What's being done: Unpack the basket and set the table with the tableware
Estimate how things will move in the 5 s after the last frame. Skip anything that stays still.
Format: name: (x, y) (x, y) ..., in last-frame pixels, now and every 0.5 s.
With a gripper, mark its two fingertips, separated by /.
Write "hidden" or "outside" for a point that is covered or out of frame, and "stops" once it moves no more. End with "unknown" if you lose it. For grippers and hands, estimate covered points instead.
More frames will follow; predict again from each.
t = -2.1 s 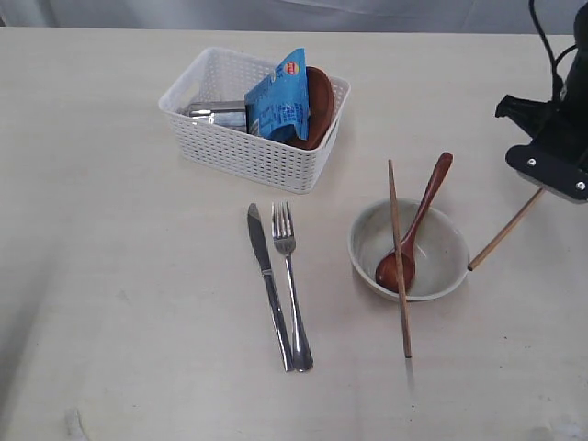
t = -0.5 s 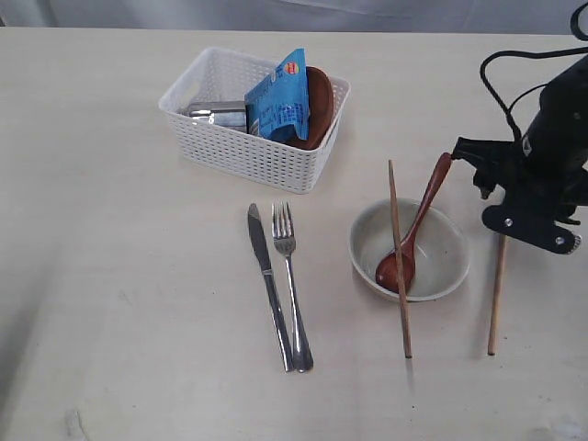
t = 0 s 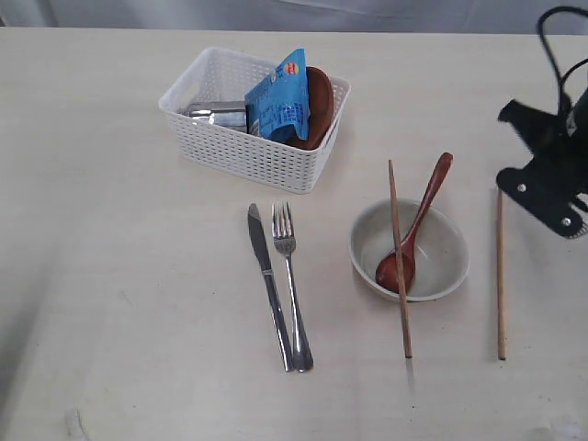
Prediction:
wooden chopstick: (501, 272) (501, 273) (501, 273) (501, 273) (501, 273) (501, 273) (501, 273) (500, 272) (458, 272) (429, 270) (421, 263)
robot's right gripper: (551, 190)/(551, 190) outside outside (544, 239)/(544, 239) (534, 259)/(538, 260) (468, 229)/(508, 241) (480, 237)/(514, 245) (493, 248)/(499, 249) (519, 233)/(526, 234) (400, 227)/(406, 228) (401, 221)/(406, 223)

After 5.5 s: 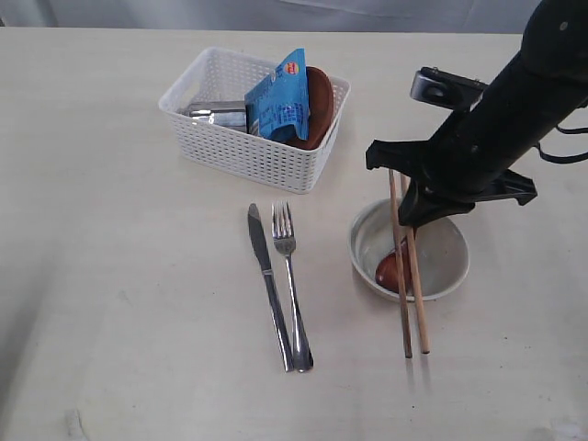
robot's right gripper: (403, 218)/(409, 220) (404, 215)/(410, 216) (404, 228)/(410, 229) (406, 227)/(412, 229) (397, 225)/(425, 231) (401, 206)/(434, 212) (379, 225)/(427, 225) (375, 239)/(426, 239) (377, 246)/(420, 246) (385, 247)/(413, 247) (394, 249)/(422, 248)

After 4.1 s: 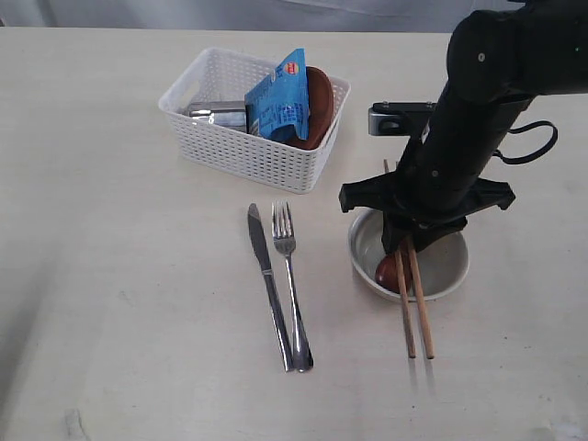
brown round plate: (308, 110) (308, 110) (308, 110) (308, 110) (307, 110) (306, 111) (304, 112) (313, 97) (337, 58) (408, 37) (441, 81)
robot's right gripper: (383, 246)/(414, 246) (387, 247)/(415, 247) (394, 249)/(422, 248) (390, 222)/(418, 220) (352, 93)/(382, 93) (300, 71)/(336, 75) (303, 90)/(337, 93) (305, 102)/(318, 103) (327, 58)/(340, 58) outside (462, 46)/(475, 50)

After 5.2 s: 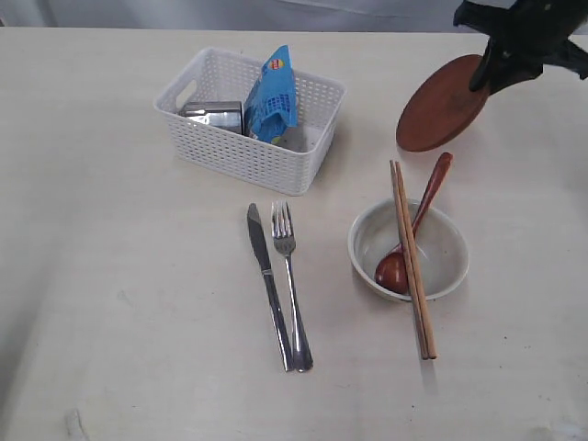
brown round plate: (443, 103) (428, 110) (413, 116) (417, 124) (415, 135) stops
blue snack bag: (272, 101) (272, 101) (272, 101) (272, 101) (272, 101) (272, 101) (272, 101) (273, 104) (273, 105) (347, 70) (443, 51)
robot's right gripper: (468, 86)/(480, 91) (443, 104)/(453, 110) (441, 122)/(453, 129) (451, 131)/(466, 138) (445, 156)/(467, 166) (458, 117)/(481, 126) (317, 16)/(362, 33) (265, 92)/(308, 100) (270, 109)/(282, 111) (312, 21)/(325, 23) (443, 51)/(454, 56)

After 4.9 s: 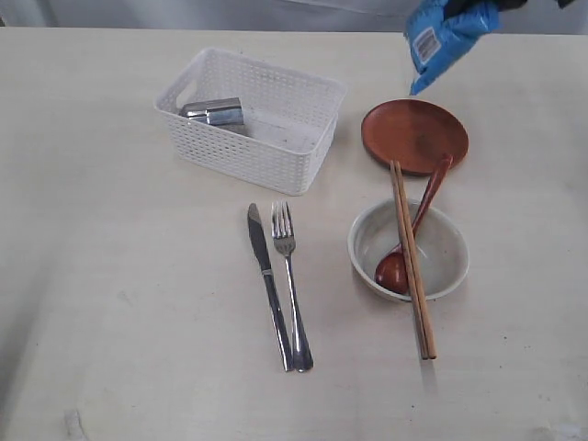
wooden chopstick: (415, 260) (425, 232) (418, 209) stops
wooden chopstick: (409, 260) (412, 231) (347, 209) (311, 208) stops
blue snack bag: (447, 34) (431, 118) (426, 103) (426, 98) (419, 97) (413, 95) (418, 109) (433, 132) (433, 141) stops
robot's right gripper: (443, 19)/(454, 25) (427, 110)/(437, 115) (424, 86)/(433, 91) (426, 89)/(436, 94) (411, 92)/(440, 109) (417, 94)/(421, 96) (401, 101)/(430, 124) (433, 125)/(474, 142) (437, 100)/(479, 117) (488, 141)/(512, 146) (502, 139)/(502, 139)

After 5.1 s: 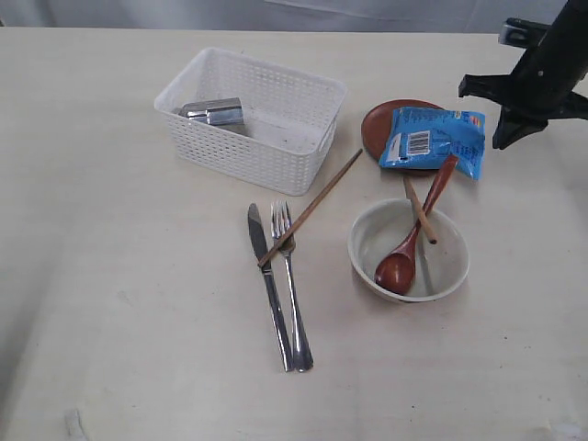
wooden chopstick: (420, 210) (420, 210) (420, 210) (420, 210) (420, 210) (420, 210) (420, 210) (395, 195) (352, 170) (335, 160) (335, 160)
blue snack bag: (433, 141) (420, 138) (410, 136) stops
robot's right gripper: (496, 146)/(496, 146) (466, 147)/(466, 148) (482, 88)/(488, 89) (396, 116)/(436, 117) (369, 164)/(414, 151) (411, 226)/(458, 215) (400, 252)/(444, 240) (404, 231)/(424, 226) (365, 171)/(406, 163) (271, 183)/(311, 184) (301, 160)/(338, 141)

